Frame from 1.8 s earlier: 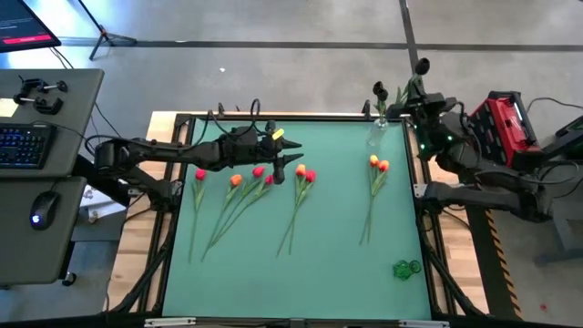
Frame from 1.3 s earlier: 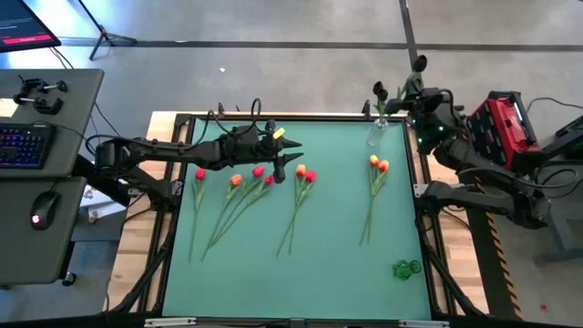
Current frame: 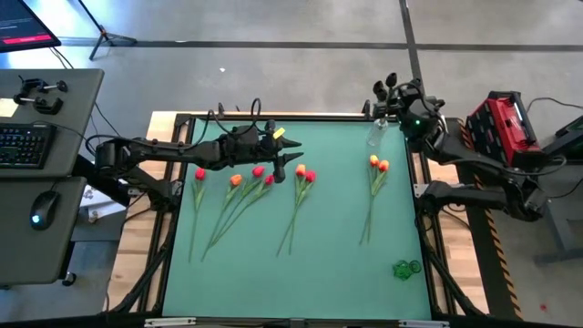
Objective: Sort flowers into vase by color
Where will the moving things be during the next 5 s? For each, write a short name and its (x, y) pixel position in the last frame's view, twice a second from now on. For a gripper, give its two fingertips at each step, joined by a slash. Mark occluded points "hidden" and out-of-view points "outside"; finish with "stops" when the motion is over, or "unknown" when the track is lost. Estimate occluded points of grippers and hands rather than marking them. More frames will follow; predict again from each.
robot's left gripper: (301, 145)/(303, 153) (300, 146)/(302, 154) (265, 166)/(267, 171) (247, 183)/(250, 188) (273, 181)/(276, 187) (272, 181)/(274, 189) (269, 183)/(271, 190) (269, 182)/(271, 190) (268, 183)/(270, 191) (268, 183)/(271, 191) (291, 176)/(292, 184)
robot's right gripper: (391, 88)/(398, 87) (403, 86)/(411, 85) (371, 130)/(374, 126) (350, 166)/(353, 160) (365, 186)/(371, 183) (373, 175)/(379, 174) (372, 170)/(377, 170) (371, 174)/(376, 173) (370, 175)/(370, 175) (362, 177)/(362, 177) (361, 186)/(361, 186)

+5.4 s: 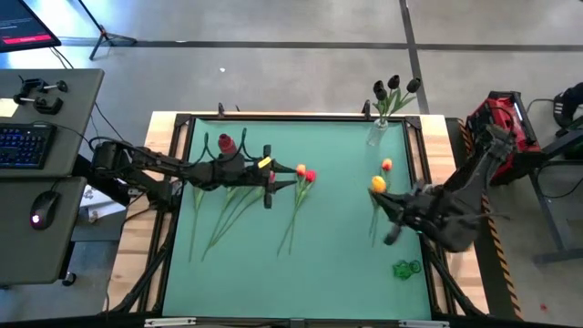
yellow tulip: (376, 209) (409, 235) (433, 265) (429, 264) (423, 264) (412, 271) stops
robot's right gripper: (373, 192)/(373, 192) (426, 240)/(426, 240) (434, 266)/(434, 266) (430, 264)/(430, 264) (428, 264)/(427, 262) (434, 268)/(430, 256) (445, 249)/(442, 236) (416, 184)/(417, 175) (396, 182)/(398, 170) (363, 172)/(366, 164) (375, 166)/(382, 165)

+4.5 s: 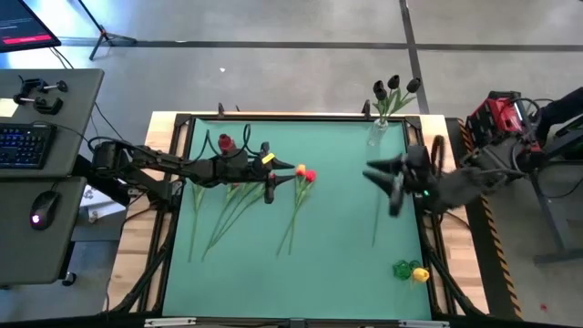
orange tulip: (380, 198) (380, 198) (380, 198) (380, 198) (381, 196) (376, 190) (364, 178) (379, 179) (396, 201) (414, 220) (417, 242)
robot's right gripper: (363, 172)/(366, 164) (375, 166)/(382, 165) (372, 184)/(379, 183) (379, 194)/(386, 194) (379, 192)/(383, 191) (372, 186)/(373, 186) (359, 179)/(359, 179) (377, 180)/(377, 180) (393, 209)/(393, 209) (414, 229)/(414, 229) (416, 249)/(416, 249)

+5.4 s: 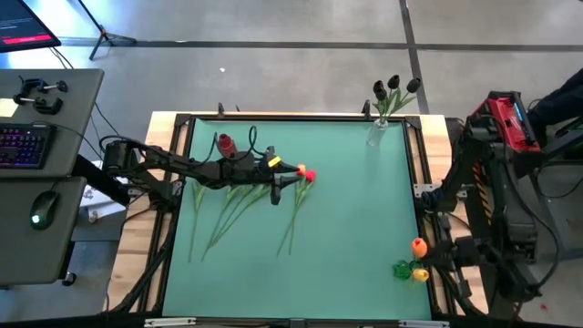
yellow tulip: (414, 273) (414, 277) (413, 278) (412, 278) (412, 276) (405, 265) (382, 242) (360, 219) stops
orange tulip: (416, 254) (415, 264) (411, 268) (411, 270) (415, 269) (417, 248) (415, 204) (413, 159) (395, 185) (426, 248) (436, 262)
robot's right gripper: (414, 260)/(414, 260) (416, 269)/(416, 269) (416, 272)/(416, 272) (414, 273)/(414, 273) (415, 276)/(412, 264) (435, 262)/(431, 247) (441, 193)/(442, 178) (411, 155)/(417, 144) (394, 183)/(397, 171) (420, 232)/(420, 232) (434, 245)/(434, 245)

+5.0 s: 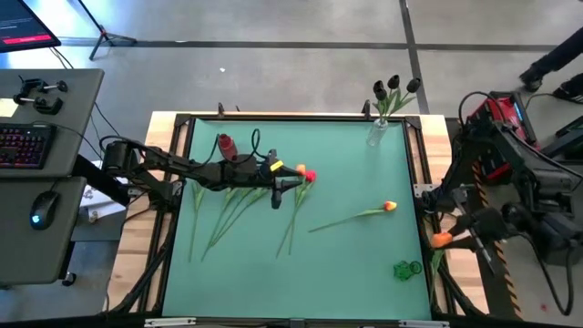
orange tulip: (436, 262) (430, 239) (430, 236) (423, 244) (417, 254) (412, 258) stops
robot's left gripper: (302, 175)/(303, 182) (302, 174)/(303, 181) (301, 174)/(303, 181) (301, 173)/(303, 181) (302, 171)/(303, 178) (304, 190)/(305, 198) (324, 217)/(325, 225) (347, 218)/(349, 225) (343, 214)/(345, 221) (338, 218)/(338, 219) (345, 209)/(345, 209)
robot's right gripper: (434, 245)/(434, 245) (429, 225)/(429, 225) (433, 221)/(433, 221) (423, 234)/(422, 232) (428, 250)/(424, 237) (439, 234)/(433, 220) (429, 197)/(428, 182) (424, 231)/(421, 215) (421, 244)/(418, 228) (420, 246)/(417, 230) (413, 237)/(415, 221)

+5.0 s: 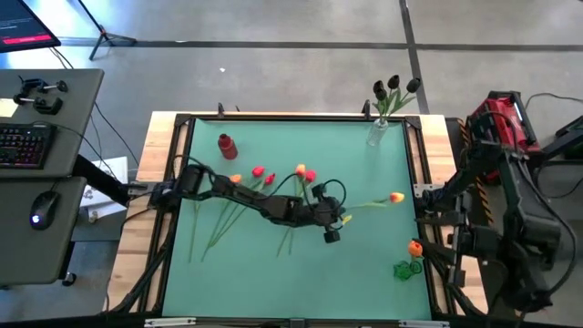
yellow tulip: (362, 206) (358, 200) (353, 203) (352, 196) (352, 191) (353, 190) (389, 187) (411, 199) (414, 220) (414, 235) (411, 242)
robot's left gripper: (345, 209)/(345, 209) (343, 206)/(343, 206) (334, 215)/(334, 215) (335, 200)/(335, 200) (335, 200)/(335, 200) (338, 199)/(338, 199) (336, 193)/(338, 200) (335, 198)/(337, 206) stops
robot's right gripper: (413, 237)/(415, 221) (423, 246)/(425, 229) (390, 216)/(395, 201) (374, 206)/(380, 193) (361, 183)/(369, 172) (359, 178)/(360, 177) (395, 169)/(395, 168) (420, 178)/(420, 178) (404, 213)/(404, 213) (413, 219)/(413, 219) (414, 226)/(414, 226)

